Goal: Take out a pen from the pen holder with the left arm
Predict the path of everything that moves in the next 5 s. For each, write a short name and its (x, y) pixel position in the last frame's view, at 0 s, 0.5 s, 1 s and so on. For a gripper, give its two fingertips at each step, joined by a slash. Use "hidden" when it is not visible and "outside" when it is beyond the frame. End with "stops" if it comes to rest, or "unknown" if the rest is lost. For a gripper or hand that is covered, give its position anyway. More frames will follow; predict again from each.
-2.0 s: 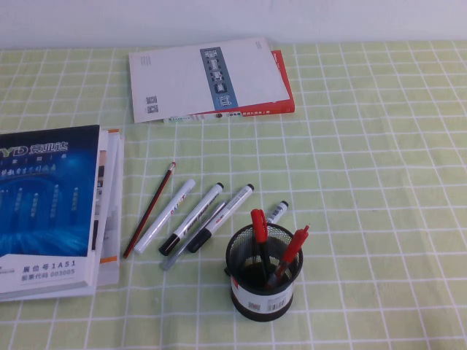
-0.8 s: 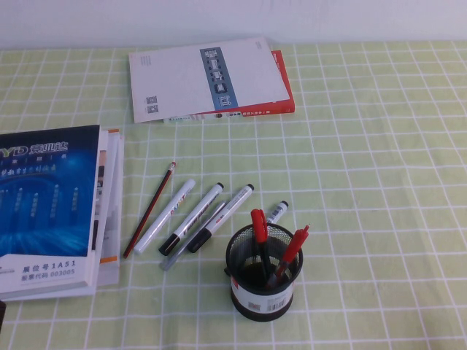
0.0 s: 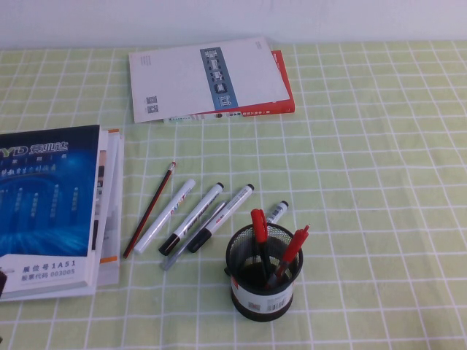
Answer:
black pen with red cap: (263, 253) (263, 253) (263, 253) (263, 253) (263, 253) (263, 253) (263, 253) (263, 253) (263, 253) (260, 253) (257, 244)
robot's left gripper: outside (57, 211)/(57, 211) (184, 207)/(184, 207) (230, 197)/(230, 197) (257, 226)/(284, 232) (268, 216)/(296, 222) (249, 213)/(276, 217) (252, 205)/(278, 209) (254, 207)/(277, 211) (262, 209)/(268, 210) (265, 194)/(268, 195)

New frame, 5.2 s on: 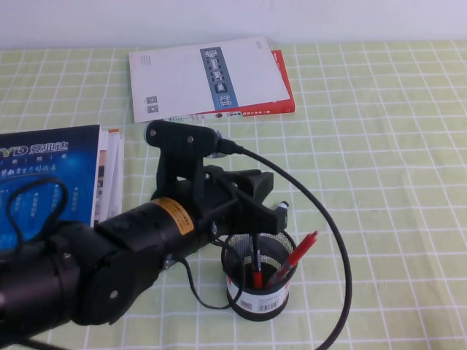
black pen with red cap: (255, 240) (244, 192) (203, 189) (163, 186) (139, 188) (140, 200) (144, 203) stops
red retractable pen: (285, 268) (252, 250) stops
robot's left gripper: (263, 182)/(266, 182) (265, 122)/(269, 124) (202, 100)/(205, 102) (159, 124)/(162, 125) (160, 153)/(163, 154) (161, 166)/(164, 167) (153, 162)/(174, 168) (109, 128)/(110, 128) (24, 221)/(24, 221) outside outside

